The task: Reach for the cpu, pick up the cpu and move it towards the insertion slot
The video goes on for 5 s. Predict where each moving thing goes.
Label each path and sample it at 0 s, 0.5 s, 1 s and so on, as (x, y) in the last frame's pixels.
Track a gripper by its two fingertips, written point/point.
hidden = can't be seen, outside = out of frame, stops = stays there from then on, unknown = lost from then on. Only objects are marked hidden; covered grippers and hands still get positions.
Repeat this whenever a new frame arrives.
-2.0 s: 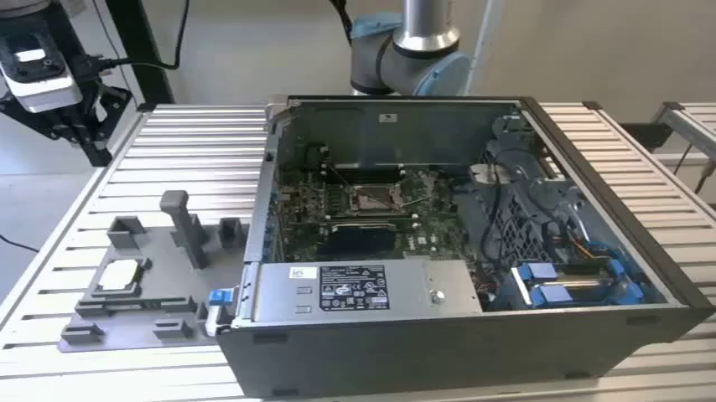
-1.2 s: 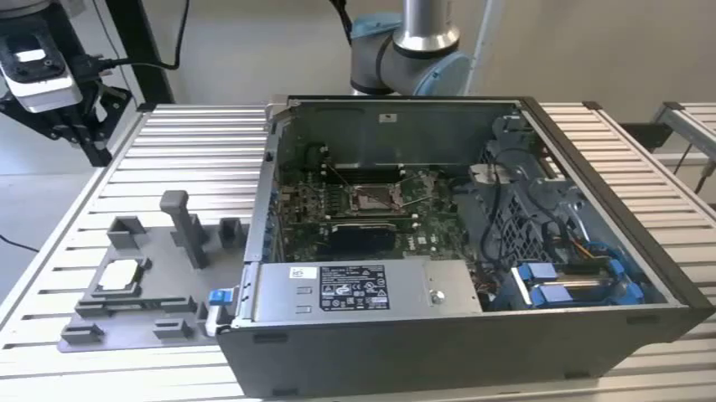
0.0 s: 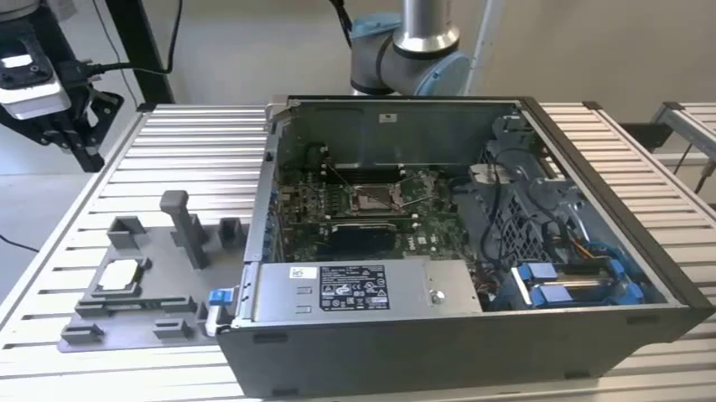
gripper: (94, 163)/(94, 163) (83, 169)/(83, 169) (78, 172)/(78, 172) (77, 172)/(77, 172) (76, 172)/(76, 172) (110, 163)/(28, 164) (109, 163)/(27, 164) (108, 163)/(26, 164) (108, 164)/(27, 165) (111, 169)/(30, 169) (113, 173)/(33, 174)

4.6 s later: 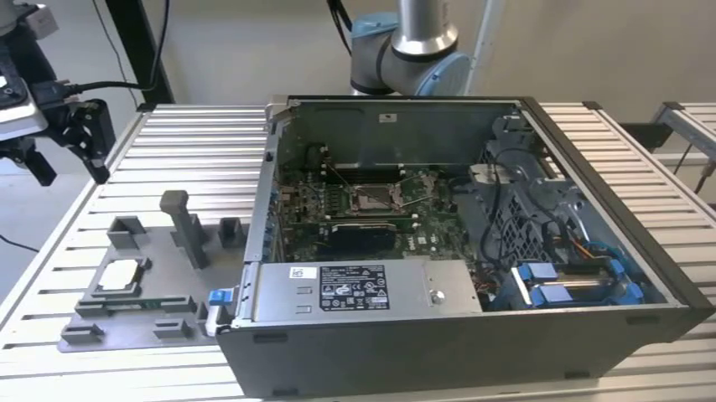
gripper: (111, 170)/(31, 170) (113, 174)/(34, 175) (115, 178)/(36, 178) (117, 181)/(39, 182) (118, 184)/(41, 185) (119, 186)/(42, 187) (120, 189)/(43, 190) (121, 192)/(44, 193) (122, 194)/(46, 196) (123, 197)/(47, 198) (124, 200)/(49, 201)

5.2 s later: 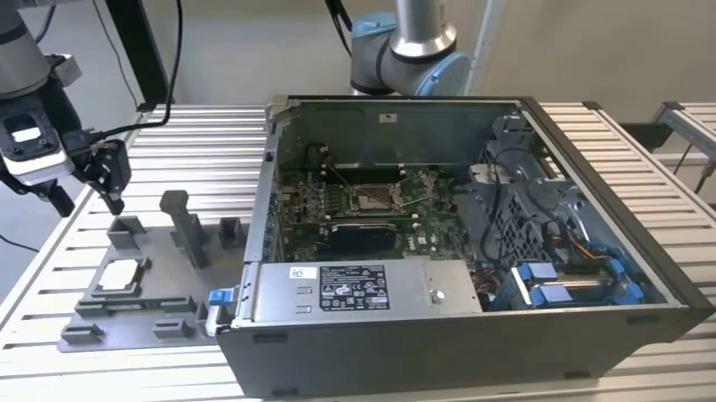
gripper: (124, 201)/(50, 202) (127, 205)/(53, 206) (128, 210)/(56, 212) (130, 215)/(58, 217) (132, 221)/(61, 223) (134, 226)/(63, 228) (135, 232)/(65, 233) (136, 238)/(66, 240) (137, 243)/(67, 245) (139, 247)/(71, 249) (141, 251)/(73, 252)

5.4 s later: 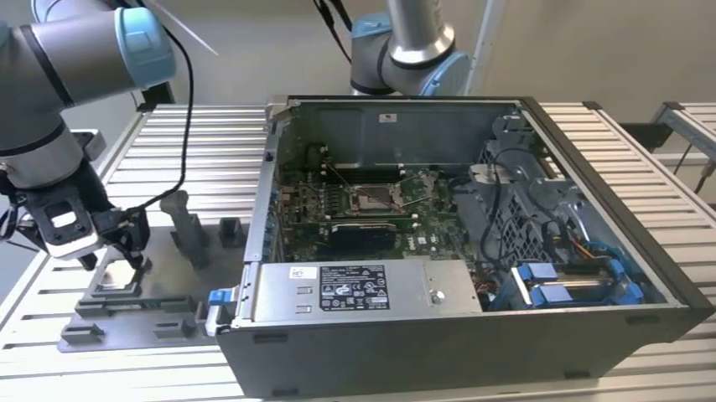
gripper: (141, 254)/(74, 256) (141, 257)/(74, 259) (141, 259)/(75, 262) (142, 261)/(77, 264) (142, 262)/(77, 265) (143, 263)/(78, 266) (143, 264)/(79, 267) (143, 264)/(79, 267) (115, 270)/(115, 270) stops

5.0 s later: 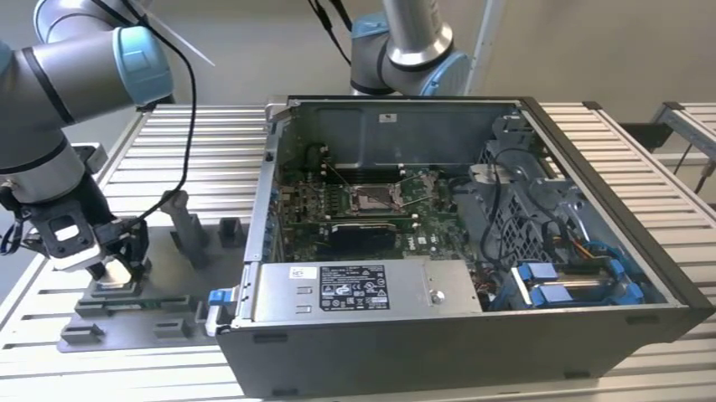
silver square CPU: (117, 272) (113, 267) (109, 260) (104, 254) (98, 247) (92, 240) (87, 235) (84, 231) (81, 228) (79, 225) (77, 222)
gripper: (114, 269)/(114, 269) (111, 265)/(111, 265) (107, 259)/(107, 259) (103, 253)/(103, 253) (98, 246)/(98, 246) (93, 239)/(93, 239) (88, 232)/(88, 232) (86, 228)/(86, 228) (84, 225)/(84, 225) (81, 222)/(81, 222) (79, 218)/(79, 218)

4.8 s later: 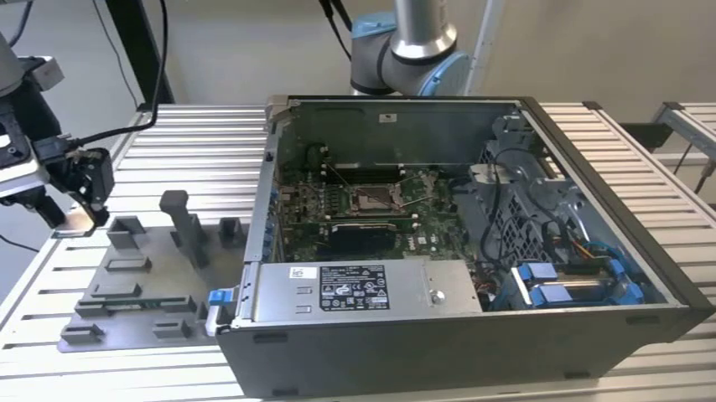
silver square CPU: (77, 223) (76, 221) (75, 219) (73, 217) (71, 215) (69, 213) (67, 210) (64, 207) (62, 205) (60, 202) (57, 199)
gripper: (80, 219)/(80, 219) (78, 217)/(78, 217) (77, 216)/(77, 216) (76, 214)/(76, 214) (75, 212)/(75, 212) (72, 209)/(72, 209) (70, 206)/(70, 206) (69, 205)/(69, 205) (68, 202)/(68, 202) (66, 200)/(66, 200) (64, 197)/(64, 197)

